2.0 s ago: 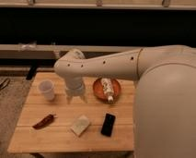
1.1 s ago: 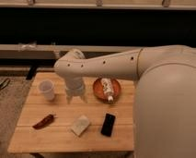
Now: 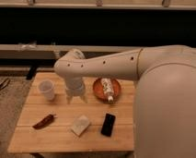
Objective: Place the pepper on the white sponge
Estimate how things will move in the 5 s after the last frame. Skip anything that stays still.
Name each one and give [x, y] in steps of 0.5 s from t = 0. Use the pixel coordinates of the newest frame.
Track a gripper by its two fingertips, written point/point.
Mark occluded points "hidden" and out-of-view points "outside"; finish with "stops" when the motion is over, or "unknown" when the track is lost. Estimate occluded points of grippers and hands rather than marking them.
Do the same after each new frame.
robot's right gripper: [69, 104]/[88, 102] [69, 104]/[88, 102] [69, 104]/[88, 102] [66, 105]/[85, 102] [45, 120]/[63, 108] [35, 130]/[48, 114] [36, 121]/[45, 106] [39, 125]/[46, 110] [41, 133]/[48, 117] [40, 134]/[48, 118] [41, 134]/[47, 120]

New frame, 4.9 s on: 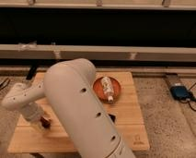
dark red chili pepper: [43, 121] [43, 122] [49, 118] [60, 116] [73, 115] [81, 116] [81, 122] [81, 124] [80, 125] [80, 123] [78, 123]
robot's right gripper: [40, 134]/[47, 119] [44, 128]/[45, 124] [47, 121]/[48, 119] [59, 121]/[60, 119] [75, 117]/[76, 116] [81, 119]/[82, 118] [81, 125]/[82, 124] [81, 128]/[82, 127] [80, 127]/[81, 126] [80, 126]/[84, 122] [75, 129]/[89, 116]

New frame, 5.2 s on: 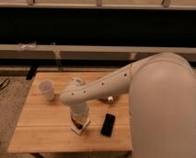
dark red chili pepper: [77, 123] [58, 132] [63, 131] [67, 130] [67, 130] [67, 130] [67, 130] [67, 130] [66, 130] [66, 130] [64, 128]
robot's right gripper: [74, 130]/[91, 115] [74, 129]/[91, 115] [73, 129]/[90, 114] [63, 136]/[80, 119] [50, 146]/[67, 126] [52, 140]/[68, 122] [52, 139]/[68, 121] [54, 138]/[69, 121] [59, 134]/[66, 126] [62, 130]/[63, 129] [60, 127]/[61, 126]

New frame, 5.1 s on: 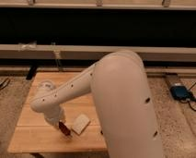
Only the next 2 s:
dark red chili pepper: [63, 128] [65, 124] [70, 121] [76, 119] [79, 119]
robot's right gripper: [59, 126]/[61, 125] [61, 123]/[62, 122] [67, 118]/[68, 117] [73, 116]/[74, 115] [77, 117]/[78, 116]

